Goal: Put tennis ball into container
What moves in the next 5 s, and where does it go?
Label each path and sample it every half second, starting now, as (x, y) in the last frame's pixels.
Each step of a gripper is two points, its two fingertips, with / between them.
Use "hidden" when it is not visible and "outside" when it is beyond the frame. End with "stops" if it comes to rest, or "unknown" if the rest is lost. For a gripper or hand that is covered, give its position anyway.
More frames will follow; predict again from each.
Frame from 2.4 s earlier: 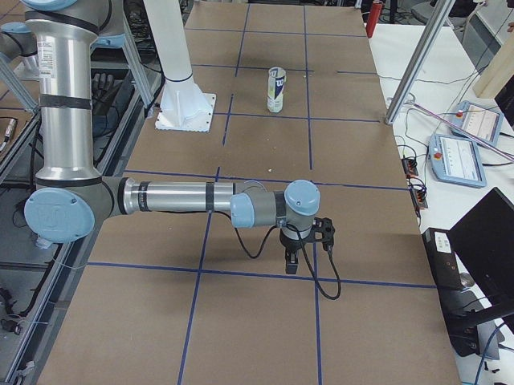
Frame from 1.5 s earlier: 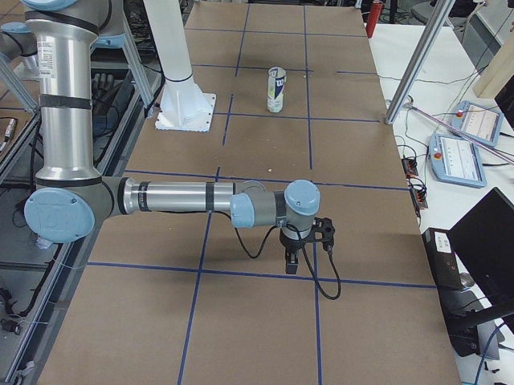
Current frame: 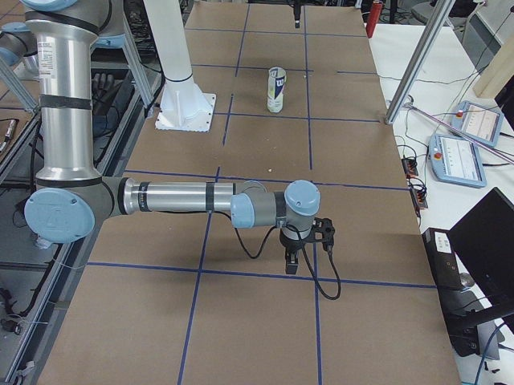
yellow tennis ball: hidden hidden hidden hidden hidden hidden hidden hidden (279, 31) (277, 37) (274, 46)
robot's left gripper: (290, 40)/(290, 46) (283, 60)/(283, 69) (283, 64)/(283, 73) (281, 71)/(280, 80) (277, 74)/(277, 83) (276, 76)/(275, 85) (276, 77)/(275, 84) (276, 71)/(275, 77) (277, 43)/(276, 49) (271, 26)/(270, 31) (263, 39)/(264, 44)

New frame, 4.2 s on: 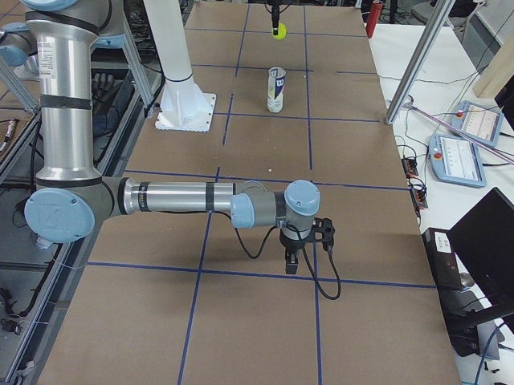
yellow tennis ball: (279, 31) (276, 40) (273, 50) (272, 57) (274, 60) (276, 63) (277, 65) (277, 70) (277, 75) stops
robot's left gripper: (275, 33)/(274, 38) (268, 28)/(268, 33) (264, 47)/(265, 52) (268, 57)/(269, 62) (269, 60)/(270, 65) (271, 63)/(272, 68) (272, 64)/(273, 69) (272, 59)/(273, 67) (271, 54)/(273, 61) (285, 40)/(285, 47) (299, 20)/(298, 29)

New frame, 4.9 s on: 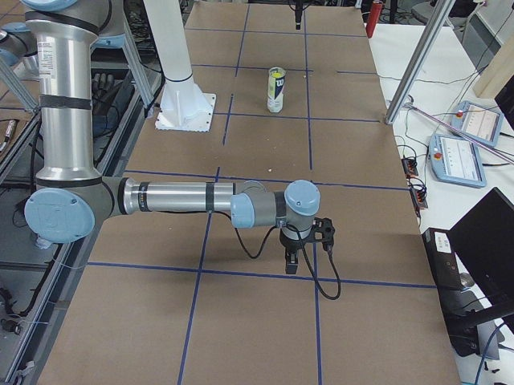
robot's left gripper: (297, 24)/(296, 32) (307, 6)/(305, 15) (304, 1)/(302, 9) outside/(295, 6) outside/(291, 6) outside/(290, 6) outside/(288, 6) stops

